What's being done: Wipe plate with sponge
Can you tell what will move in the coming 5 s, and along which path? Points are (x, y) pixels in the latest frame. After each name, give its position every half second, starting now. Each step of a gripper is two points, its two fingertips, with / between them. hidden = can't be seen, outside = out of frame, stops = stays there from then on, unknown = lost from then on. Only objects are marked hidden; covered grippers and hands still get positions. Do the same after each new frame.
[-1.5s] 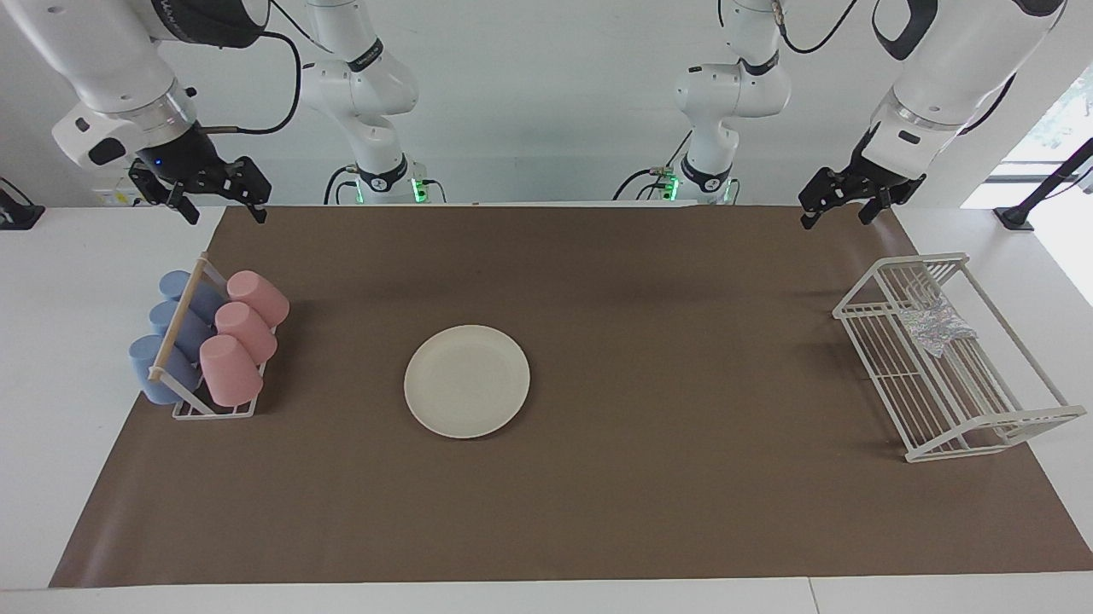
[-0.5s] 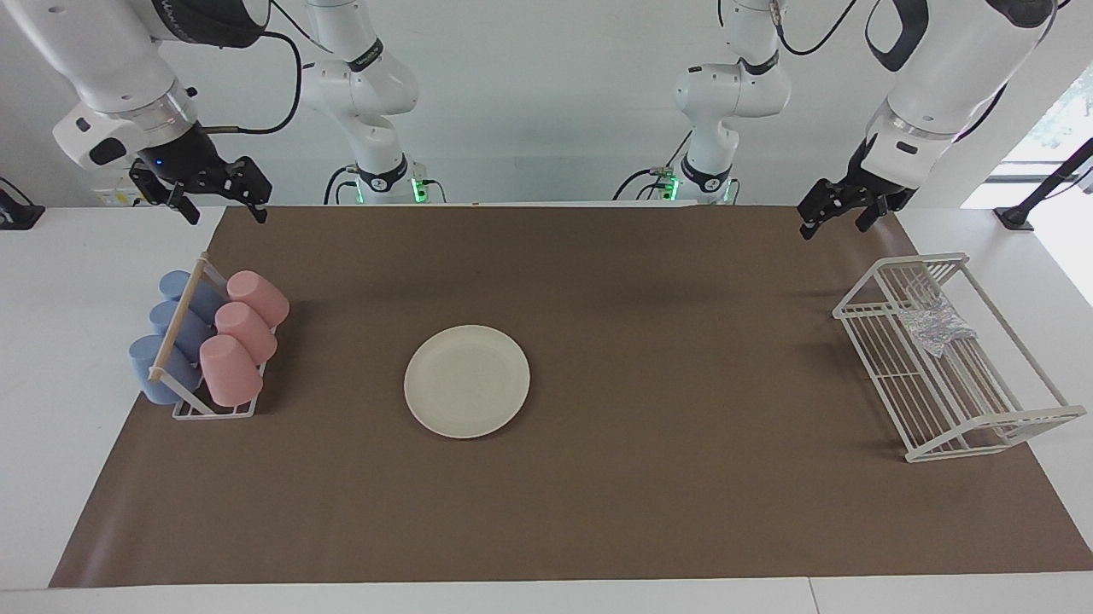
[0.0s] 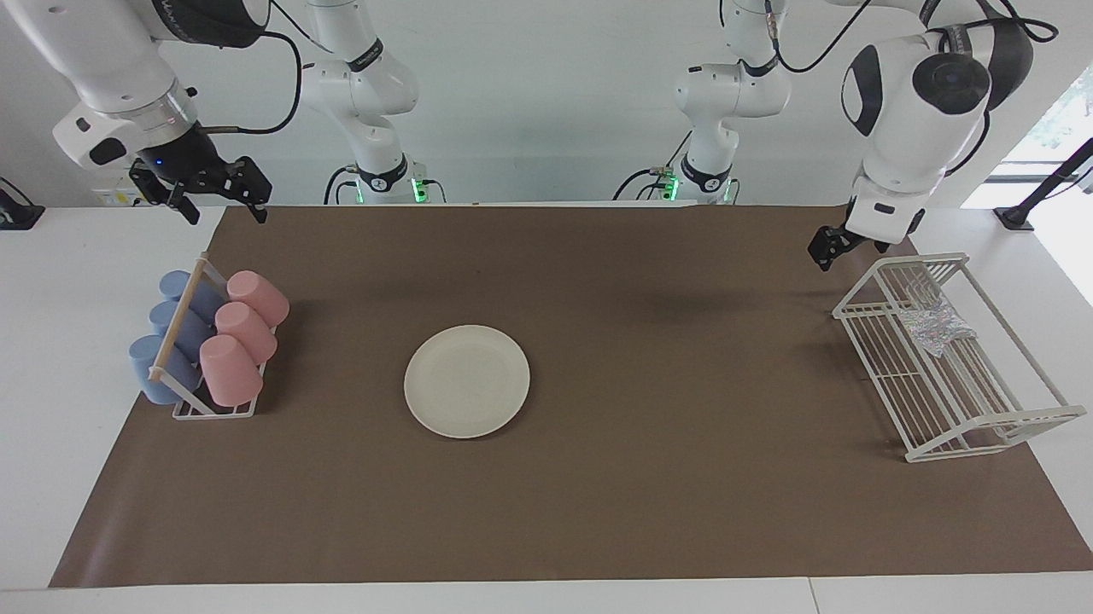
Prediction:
silver mesh sponge: (936, 327) (936, 327) (936, 327) (938, 327) (943, 321) hidden (751, 222) (711, 226) (636, 214) (591, 201) (577, 198)
robot's left gripper: (833, 276)/(887, 256) (869, 320)/(924, 298) (886, 338)/(939, 317) (912, 327)/(926, 321) (924, 321)/(927, 320) (890, 264)/(893, 263) (803, 209)/(805, 209) (727, 214)/(728, 214) (654, 190)/(654, 191) (614, 180)/(614, 181) (600, 178)/(600, 180)
robot's right gripper: (197, 220)/(260, 219) (197, 220)/(260, 219) (197, 220)/(260, 219) (197, 220)/(260, 219) (197, 219)/(260, 219) (198, 214)/(255, 225) (238, 206)/(271, 234) (310, 193)/(319, 227) (385, 192)/(391, 227) (517, 181)/(515, 219) (542, 175)/(540, 215)

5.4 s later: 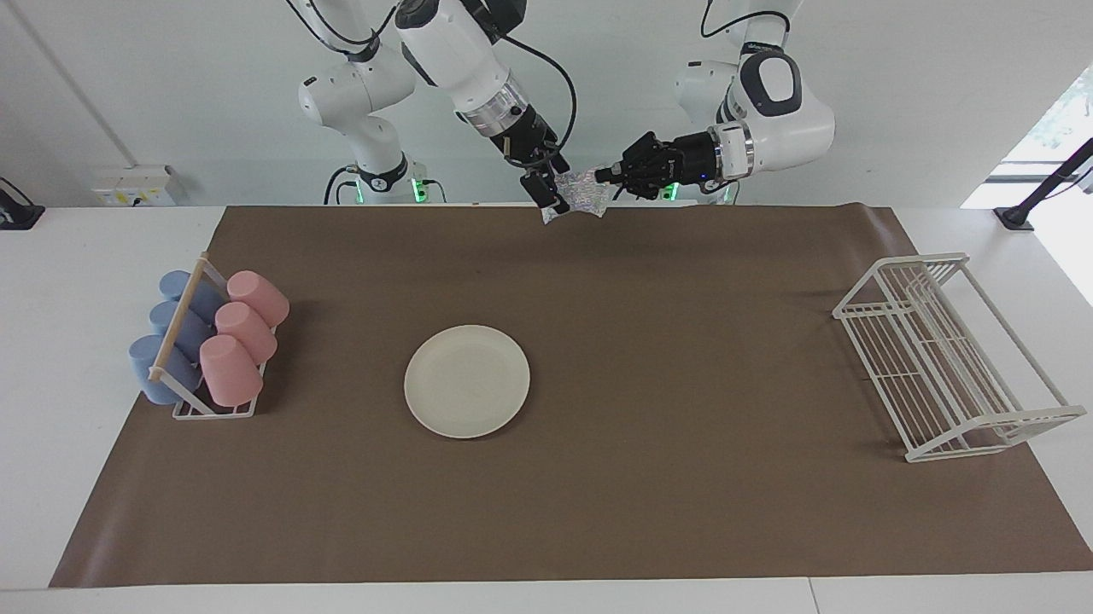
silver mesh sponge: (574, 196) (574, 198) (572, 198) (551, 221) (501, 301) (484, 335) (469, 348) (452, 364) (472, 363) (459, 372) (453, 376)
robot's left gripper: (599, 177)/(599, 179) (598, 177)/(598, 179) (596, 177)/(596, 179) (600, 171)/(606, 192) (656, 167)/(672, 196) (713, 192)/(743, 210) (769, 217)/(818, 224) (812, 207)/(869, 205) (818, 214)/(875, 212) (809, 229)/(863, 227) (808, 228)/(863, 226)
robot's right gripper: (564, 174)/(564, 212) (569, 187)/(569, 209) (571, 197)/(571, 201) (560, 207)/(560, 211) (493, 307)/(494, 310) (476, 341)/(477, 344) (457, 355)/(459, 358) (427, 376)/(429, 379) (482, 364)/(484, 367) (459, 375)/(461, 378) (439, 382)/(441, 385)

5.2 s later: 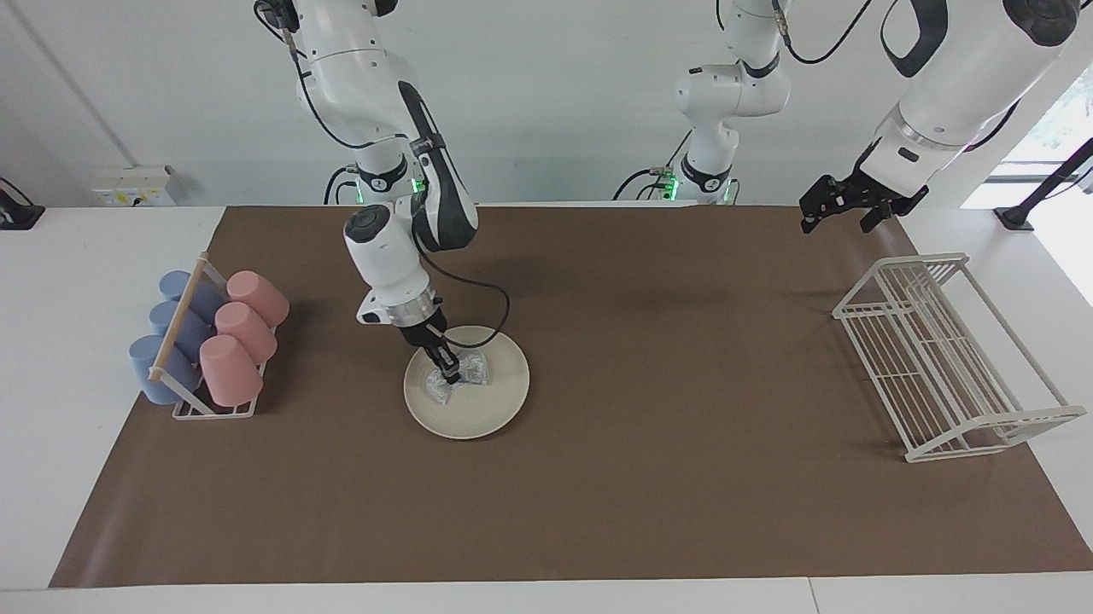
silver mesh sponge: (458, 375) (490, 361) (496, 356) (505, 308) (512, 248) (521, 189) stops
robot's left gripper: (809, 227)/(864, 226) (810, 229)/(865, 227) (810, 230)/(865, 228) (810, 230)/(865, 228) (791, 228)/(835, 228) (699, 220)/(716, 228) (611, 180)/(617, 199) (557, 160)/(568, 188) (547, 181)/(553, 195) (543, 183)/(544, 184) (545, 184)/(546, 186)
robot's right gripper: (452, 378)/(454, 381) (484, 366)/(486, 369) (492, 352)/(494, 355) (496, 309)/(498, 312) (516, 230)/(518, 234) (516, 192)/(518, 195) (520, 193)/(521, 196) (519, 193)/(521, 196) (519, 193)/(521, 196) (517, 192)/(521, 198) (459, 191)/(494, 211)

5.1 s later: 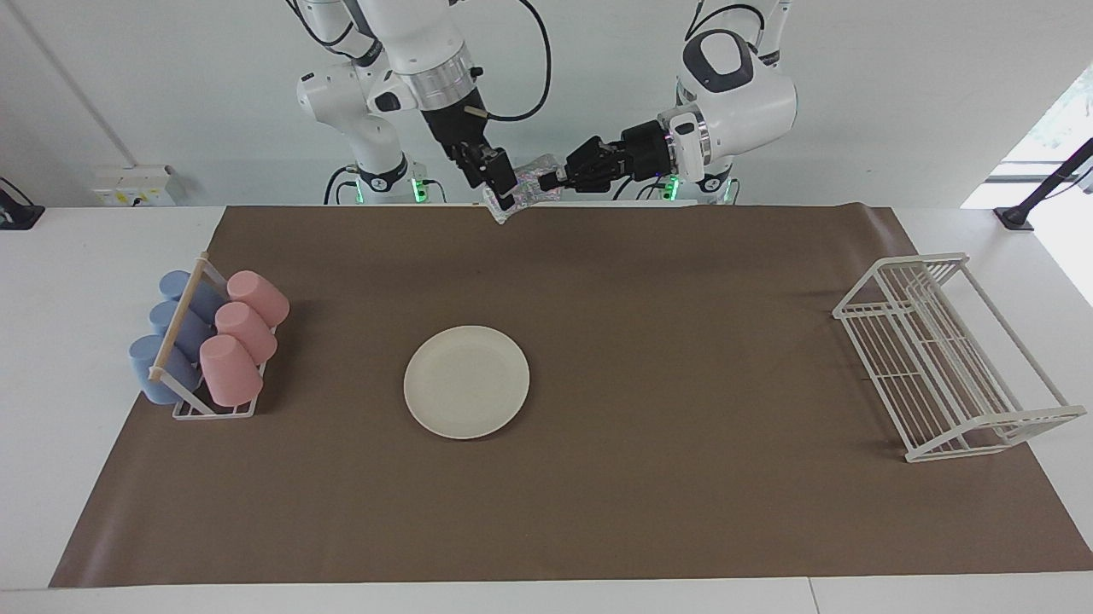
silver mesh sponge: (523, 186) (599, 220) (685, 230) (805, 246) (879, 270) (952, 294) (934, 322) stops
robot's left gripper: (551, 189)/(551, 191) (638, 214)/(638, 215) (718, 223)/(719, 224) (819, 237)/(821, 236) (916, 242)/(919, 241) (959, 291)/(963, 289) (924, 326)/(927, 324) (917, 329)/(919, 328) (917, 333)/(921, 330) (900, 345)/(940, 317) (908, 340)/(962, 311)
robot's right gripper: (430, 199)/(471, 216) (305, 225)/(357, 226) (261, 235)/(321, 231) (246, 246)/(304, 241) (239, 254)/(296, 249) (206, 243)/(266, 238) (204, 249)/(267, 244) stops

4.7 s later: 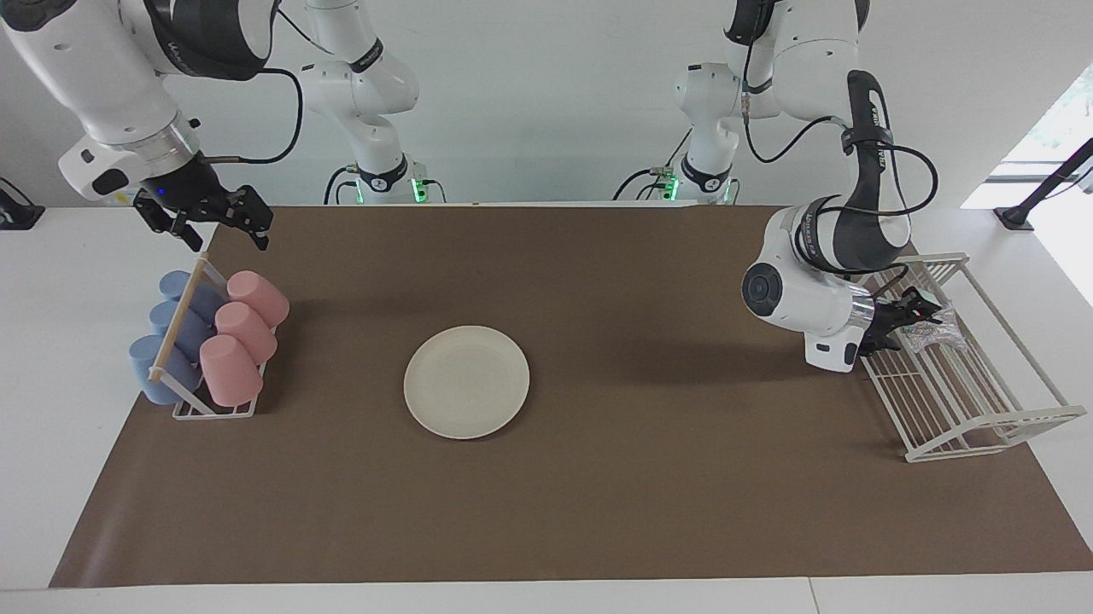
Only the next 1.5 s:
robot's left gripper: (897, 346)/(945, 314) (909, 327)/(970, 300) (886, 276)/(943, 252) (837, 218)/(888, 207)

